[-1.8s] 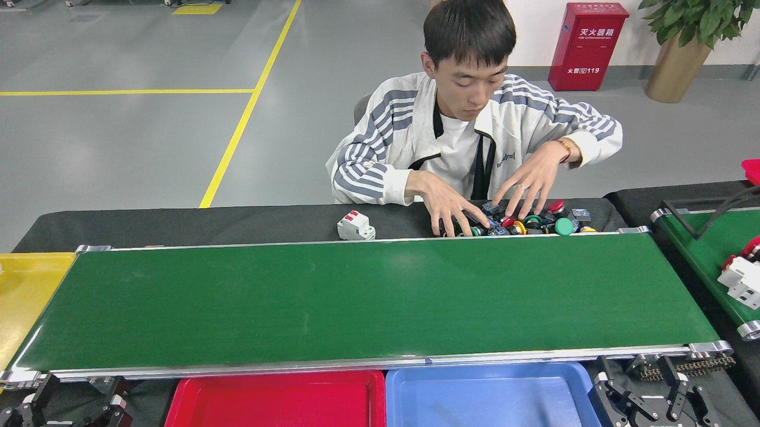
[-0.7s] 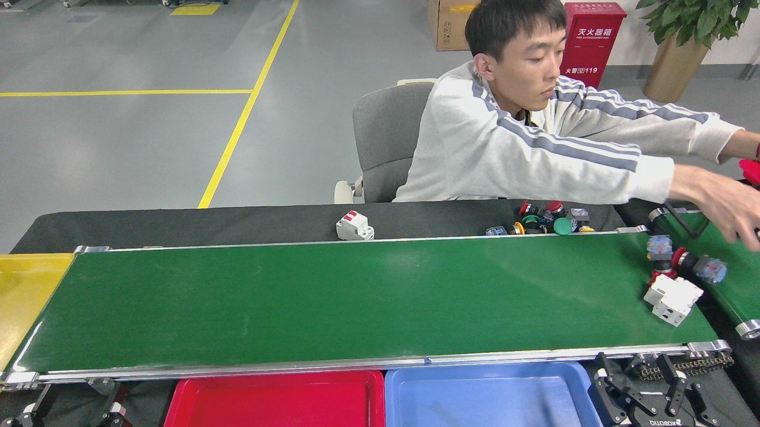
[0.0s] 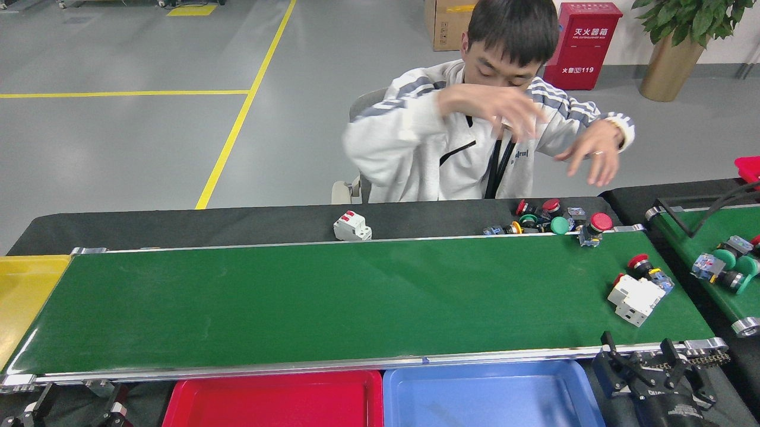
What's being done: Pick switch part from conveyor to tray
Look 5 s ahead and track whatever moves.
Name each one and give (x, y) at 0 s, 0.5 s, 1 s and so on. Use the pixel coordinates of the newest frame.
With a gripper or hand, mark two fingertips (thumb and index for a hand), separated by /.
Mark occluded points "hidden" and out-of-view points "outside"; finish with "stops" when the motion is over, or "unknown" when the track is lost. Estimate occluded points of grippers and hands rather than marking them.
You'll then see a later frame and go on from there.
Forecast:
white circuit breaker: (635, 299) (611, 299) (587, 298) (552, 287) (516, 364) (489, 422) (490, 425) (492, 425) (492, 425) (492, 425) hidden
white circuit breaker: (351, 227) (420, 217) (484, 208) hidden hidden (732, 236) (712, 251) (678, 277) (656, 284) (632, 285) (610, 286)
red mushroom button switch: (594, 230) (571, 229) (548, 229) (528, 230) (503, 230) (479, 230) (457, 232) (439, 233) (417, 234) (393, 235) (373, 235)
red push button switch: (651, 274) (628, 275) (605, 275) (572, 259) (546, 258) (521, 258) (499, 260) (479, 261) (457, 262) (433, 262) (411, 264)
green push button switch: (718, 273) (683, 292) (649, 310) (625, 311) (598, 311) (571, 312) (547, 314) (524, 316) (500, 315) (457, 323) hidden
green push button switch: (733, 251) (687, 255) (643, 259) (622, 260) (597, 260) (572, 260) (550, 262) (530, 264) (508, 265) (484, 266) (462, 266)
green push button switch: (753, 262) (717, 272) (681, 282) (660, 288) (634, 289) (608, 290) (585, 291) (565, 293) (541, 294) (516, 296) (492, 297)
red push button switch: (759, 246) (737, 252) (715, 259) (675, 265) (652, 267) (630, 269) (608, 271) (589, 273) (566, 274) (541, 275) (519, 277)
yellow push button switch: (502, 230) (502, 230) (501, 228) (499, 194) (637, 236) (729, 272) (684, 290) (651, 310) (627, 312) (602, 313) (578, 315)
red push button switch: (527, 210) (527, 211) (528, 210) (552, 179) (664, 180) (748, 199) (745, 263) (726, 273) (695, 286) (676, 296) (653, 299)
red push button switch: (549, 211) (549, 211) (550, 209) (565, 173) (671, 170) (751, 184) (749, 239) (727, 250) (701, 256) (671, 263) (652, 270)
green push button switch: (530, 222) (525, 223) (521, 224) (517, 224) (515, 224) (516, 223) (519, 219) (571, 208) (749, 190) (735, 267) (690, 268)
green mushroom button switch: (560, 227) hidden hidden (536, 218) (534, 218) (532, 219) (529, 218) (578, 199) (750, 174) (747, 251) (716, 263)
yellow push button switch: (576, 221) (575, 221) (574, 221) (574, 221) (572, 221) (566, 221) (552, 221) (540, 221) hidden hidden (750, 255)
human hand on the left: (522, 116)/(545, 120) (507, 165)/(519, 179) (492, 208)/(495, 232) (502, 185)/(496, 203) (645, 190)/(632, 209) (697, 198)/(684, 217) (515, 211)/(512, 224) (494, 200)/(490, 207) (493, 200)/(487, 209) (489, 197)/(485, 206) (457, 190)/(459, 201)
human hand on the right: (556, 158)/(570, 176) (540, 183)/(548, 203) (527, 206)/(529, 227) (546, 177)/(558, 191) (661, 171)/(672, 183) (693, 175)/(707, 190) (513, 205)/(537, 227) (564, 199)/(588, 208) (738, 172)/(759, 160) (688, 204)/(709, 193) (509, 199)/(523, 203)
robot's right gripper: (662, 342)/(606, 335) (645, 325)/(592, 319) (606, 303)/(556, 299) (550, 289)/(549, 289) (516, 315)/(513, 316) (538, 370)/(497, 386) (600, 349)/(547, 346) (566, 322)/(517, 325) (489, 310)/(488, 310) (462, 307)/(461, 308) (355, 355)/(328, 411)

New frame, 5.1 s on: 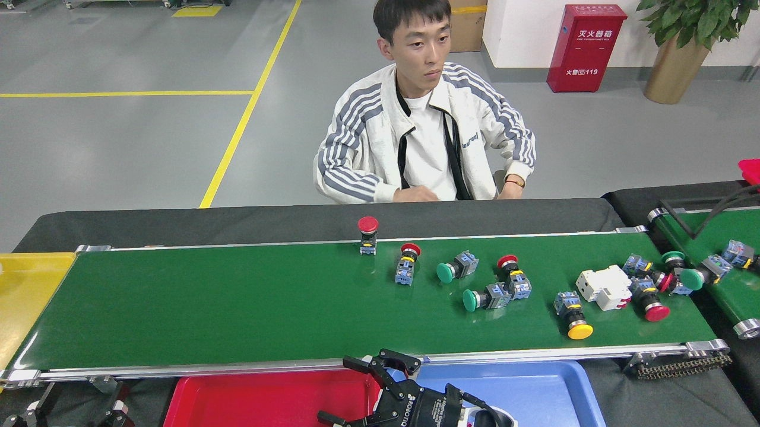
white circuit breaker: (604, 287) (566, 282) (543, 282) (525, 285) (500, 286) (473, 286) (453, 289) (432, 293) (410, 293) (387, 293) (363, 294)
red mushroom button switch: (368, 235) (331, 238) (309, 240) (293, 240) (269, 241) (243, 242) (224, 242) (203, 243) (183, 243) (162, 244) (140, 245)
red push button switch: (406, 264) (370, 266) (348, 267) (331, 267) (306, 268) (273, 268) (248, 295) (273, 409) (290, 425) stops
green push button switch: (457, 267) (420, 267) (398, 267) (381, 268) (356, 270) (329, 271) (310, 273) (287, 274) (265, 275) (244, 275) (221, 276)
green push button switch: (487, 298) (448, 297) (424, 298) (406, 298) (379, 299) (351, 302) (330, 303) (306, 306) (283, 306) (260, 306) (235, 307)
red push button switch: (514, 278) (477, 275) (454, 276) (436, 278) (410, 279) (384, 280) (364, 282) (342, 283) (320, 285) (298, 285) (275, 285)
yellow push button switch: (572, 316) (534, 312) (509, 312) (490, 314) (455, 316) (403, 326) hidden hidden hidden hidden hidden
red push button switch: (647, 300) (608, 293) (584, 293) (566, 297) (540, 297) (512, 298) (493, 301) (471, 305) (448, 306) (425, 306) (401, 306)
red push button switch: (645, 270) (606, 266) (583, 267) (567, 270) (542, 270) (516, 271) (499, 274) (478, 277) (457, 279) (435, 279) (411, 280)
green push button switch: (673, 270) (638, 268) (615, 269) (599, 272) (574, 273) (548, 274) (530, 277) (509, 280) (488, 281) (467, 281) (442, 282)
green mushroom button switch: (705, 272) (662, 288) (642, 292) (631, 299) (606, 299) (577, 300) (558, 304) (537, 307) (515, 309) (492, 310) (478, 304)
yellow push button switch: (746, 257) (697, 252) (664, 279) (647, 283) (622, 283) (594, 283) (576, 287) (556, 290) (535, 293) (512, 290) (486, 278)
robot's left gripper: (61, 385)/(123, 385) (114, 324)/(171, 330) (227, 265)/(273, 275) (284, 279)/(326, 298) (275, 268)/(317, 283) (272, 268)/(273, 268) (236, 317)/(242, 321) (221, 381)/(261, 417) (123, 381)/(178, 388) (163, 317)/(206, 338) (197, 302)/(234, 322)
robot's right gripper: (351, 358)/(324, 415) (517, 358)/(468, 363) (559, 335)/(507, 333) (526, 316)/(478, 317) (460, 308)/(459, 308) (382, 337)/(343, 375) (433, 343)/(390, 372) (592, 366)/(539, 362) (552, 337)/(500, 340) (516, 315)/(468, 319) (478, 296)/(477, 296)

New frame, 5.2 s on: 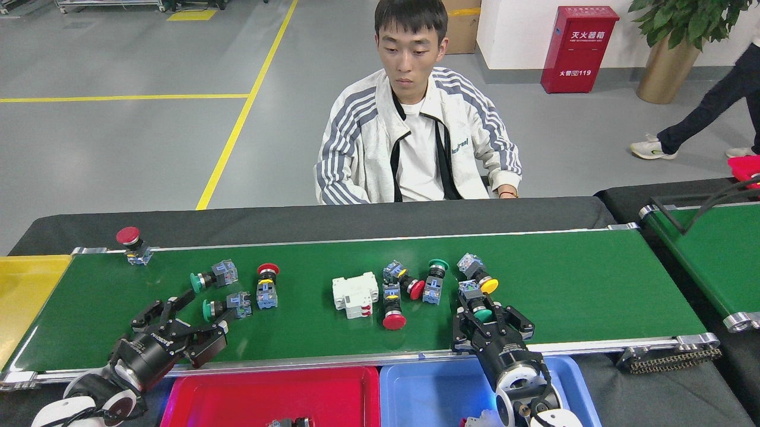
white circuit breaker: (355, 294) (326, 297) (306, 297) (283, 299) (257, 300) (224, 304) (197, 305) (174, 302) (194, 311) (168, 314) (141, 315)
red mushroom button switch: (133, 246) (105, 249) (90, 247) (69, 246) (34, 274) (24, 281) (22, 283) (20, 284) (24, 281) stops
green push button switch: (214, 276) (185, 280) (166, 278) (146, 279) (118, 280) (84, 286) (58, 289) (31, 292) hidden hidden hidden
green push button switch: (227, 307) (210, 313) (226, 321) hidden hidden hidden hidden hidden hidden hidden hidden
red push button switch: (267, 286) (242, 287) (231, 284) (210, 285) (183, 287) (150, 293) (123, 295) (108, 296) (171, 331) hidden hidden
red push button switch: (393, 306) (363, 308) (342, 309) (319, 311) (290, 312) (258, 317) (230, 318) (205, 320) (230, 317) (207, 319) (181, 320)
red push button switch: (404, 280) (376, 281) (356, 282) (334, 284) (308, 285) (276, 288) (250, 290) (224, 292) (230, 282) (210, 279) (187, 280)
green push button switch: (435, 282) (406, 284) (387, 285) (365, 286) (339, 288) (306, 291) (280, 292) (255, 294) (259, 298) (233, 299) (206, 301)
green mushroom button switch: (475, 301) (437, 312) (314, 399) stops
yellow push button switch: (477, 273) (458, 273) (440, 274) (420, 276) (395, 278) (364, 279) (338, 280) (311, 282) (293, 282) (271, 284) (246, 285)
robot's left gripper: (196, 293)/(232, 310) (221, 302)/(227, 305) (234, 325)/(240, 329) (219, 392)/(258, 423) (99, 389)/(155, 386) (112, 312)/(166, 309) (112, 301)/(161, 294) (112, 287)/(116, 287) (181, 327)/(191, 331) (185, 385)/(228, 417) (107, 395)/(164, 399)
robot's right gripper: (473, 298)/(472, 298) (424, 310)/(423, 310) (342, 362)/(302, 410) (531, 317)/(484, 327) (608, 327)/(554, 325) (612, 329)/(557, 328) (597, 328)/(544, 328) (588, 329)/(535, 332) (587, 334)/(534, 337) stops

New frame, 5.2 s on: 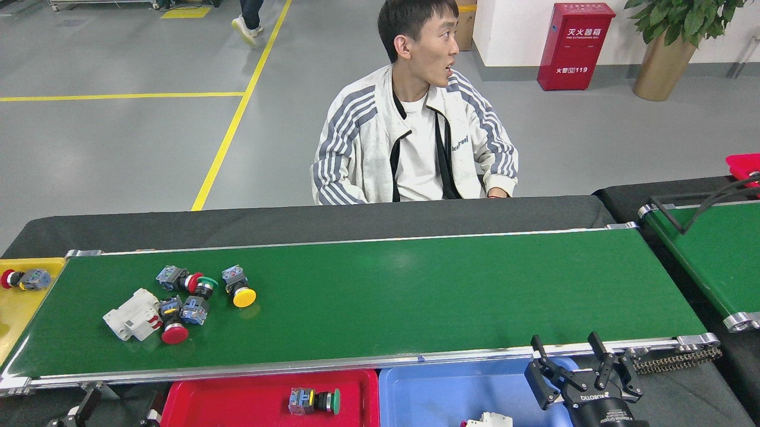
white circuit breaker: (133, 316) (104, 318) (71, 313) (43, 309) (17, 315) (1, 321) (1, 321) (1, 321) (1, 322) (1, 323) hidden
red mushroom button switch: (25, 280) (24, 281) (23, 282) (23, 282) (23, 282) (24, 281) (25, 281) (25, 281) (22, 283) (16, 288) (6, 295)
red push button switch: (172, 320) (144, 323) (117, 318) (107, 310) (127, 335) (171, 392) (205, 423) (209, 423) (206, 423) (202, 424) (197, 426)
red push button switch: (179, 280) (153, 282) (127, 283) (103, 283) (83, 282) (60, 283) (27, 285) (7, 288) (4, 290) (2, 292) hidden
green push button switch: (198, 301) (171, 304) (145, 299) (134, 288) (157, 311) (208, 373) (260, 412) (281, 418) (278, 419) (274, 419) (269, 421)
yellow push button switch: (239, 286) (213, 288) (185, 290) (167, 290) (160, 293) (148, 300) (124, 301) (98, 303) (67, 306) (40, 309) (38, 307)
robot's left gripper: (100, 389)/(158, 391) (121, 334)/(174, 337) (92, 312)/(144, 307) (114, 296)/(129, 294) (138, 293)/(143, 293) (188, 403)/(204, 414) (161, 410)/outside (62, 387)/(121, 388) (12, 323)/(72, 313) (14, 317)/(66, 304) (35, 302)/(37, 301)

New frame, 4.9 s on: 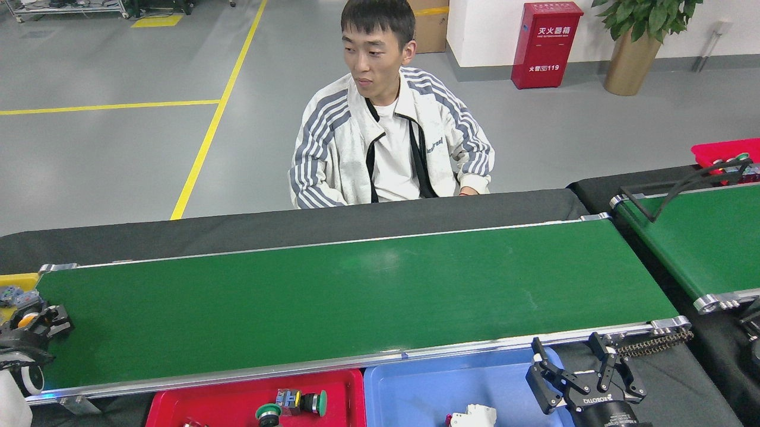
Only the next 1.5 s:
green push button switch: (268, 421) (273, 420) (289, 420) (335, 421)
yellow push button switch: (25, 311) (121, 331) (248, 422) (281, 412)
robot's left gripper: (32, 308)/(36, 306) (123, 338)/(130, 342) (167, 401)/outside (37, 415)/(100, 412)

